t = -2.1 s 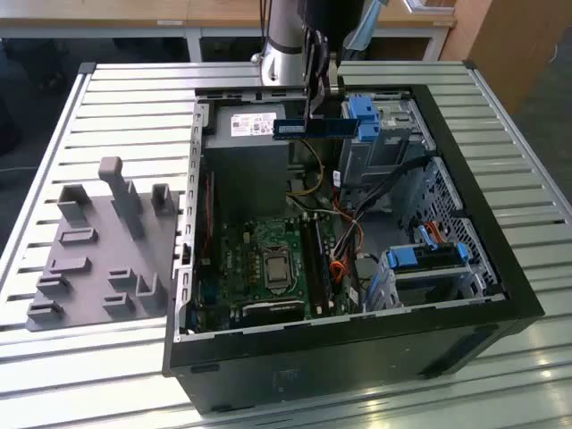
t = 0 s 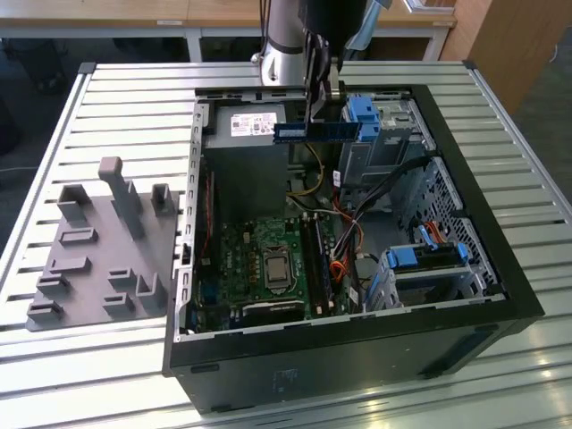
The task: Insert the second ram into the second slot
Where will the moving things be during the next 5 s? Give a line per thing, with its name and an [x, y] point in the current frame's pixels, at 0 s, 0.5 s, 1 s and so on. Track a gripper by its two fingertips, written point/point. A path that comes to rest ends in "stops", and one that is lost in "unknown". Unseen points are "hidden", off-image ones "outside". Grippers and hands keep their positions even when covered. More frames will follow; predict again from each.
blue RAM stick: [317, 132] [318, 133] [318, 134] [318, 134] [318, 135] [318, 136] [318, 138] [319, 140] [319, 141] stops

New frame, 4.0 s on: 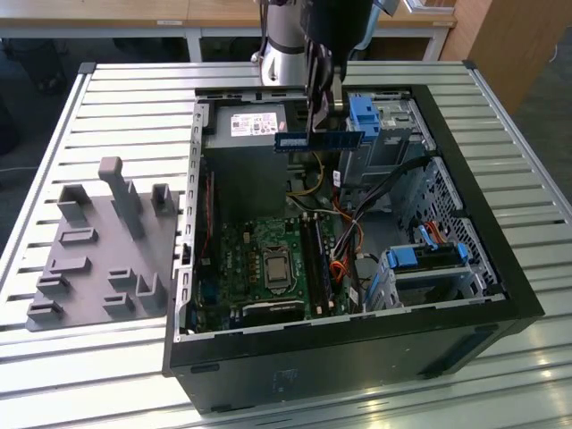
blue RAM stick: [319, 141] [319, 143] [319, 144] [320, 146] [320, 148] [320, 149] [320, 151] [321, 152] [321, 154] stops
gripper: [311, 167]/[311, 169] [311, 168]/[312, 170] [312, 170]/[312, 172] [312, 171]/[312, 173] [312, 172]/[313, 174] [312, 173]/[313, 175] [313, 174]/[313, 177] [313, 176]/[314, 178] [313, 177]/[314, 179] stops

